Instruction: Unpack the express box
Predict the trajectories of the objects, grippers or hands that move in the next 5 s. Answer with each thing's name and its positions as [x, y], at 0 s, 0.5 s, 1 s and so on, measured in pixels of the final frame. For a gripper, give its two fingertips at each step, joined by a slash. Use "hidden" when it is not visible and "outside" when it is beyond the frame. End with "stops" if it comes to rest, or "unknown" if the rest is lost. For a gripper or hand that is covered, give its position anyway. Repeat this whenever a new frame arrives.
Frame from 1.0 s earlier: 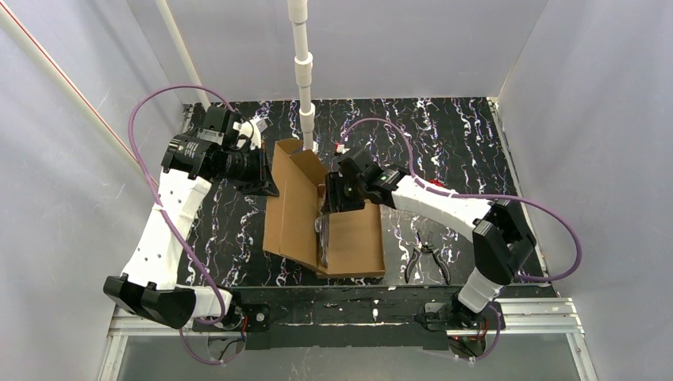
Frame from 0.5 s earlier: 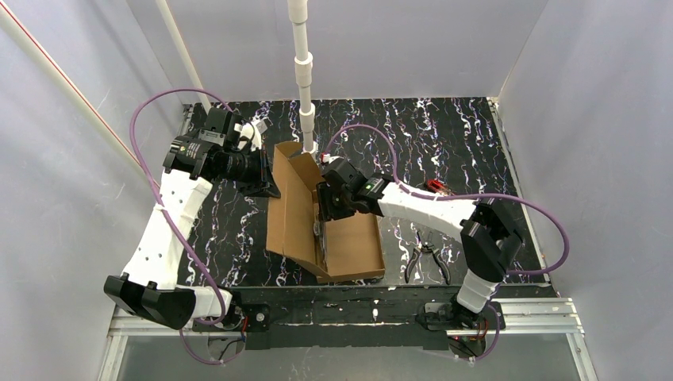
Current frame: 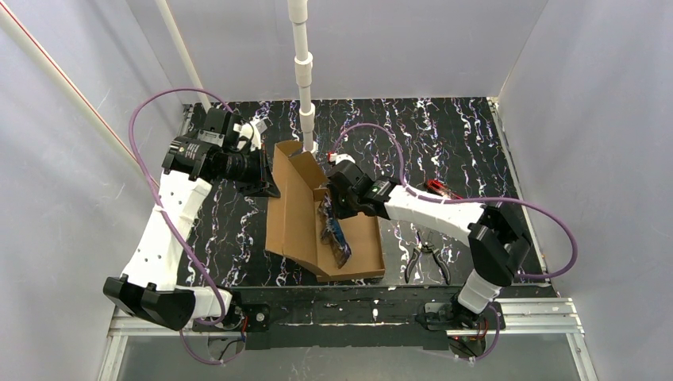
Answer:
brown cardboard box: [323, 219] [322, 219] [322, 219] [324, 219] [326, 219] [328, 219] [332, 220] [338, 222] [345, 224] stops
blue blister package: [333, 231] [350, 219] [390, 168] [397, 150] [391, 151] stops
robot's left gripper: [280, 193]/[280, 193] [278, 194]/[278, 194] [279, 194]/[279, 194] [286, 194]/[286, 194] [288, 194]/[288, 194] [289, 194]/[289, 194] [289, 196]/[291, 196] [299, 190]/[310, 188] [324, 195]/[336, 194] [348, 203]/[361, 202] [312, 176]/[337, 185]
robot's right gripper: [333, 212]/[333, 212] [347, 196]/[347, 196] [402, 146]/[402, 146] [402, 126]/[402, 126] [401, 134]/[401, 134] [418, 142]/[432, 151] [382, 164]/[403, 166] [388, 172]/[410, 174] [385, 184]/[406, 186] [393, 182]/[416, 183] [405, 150]/[436, 150]

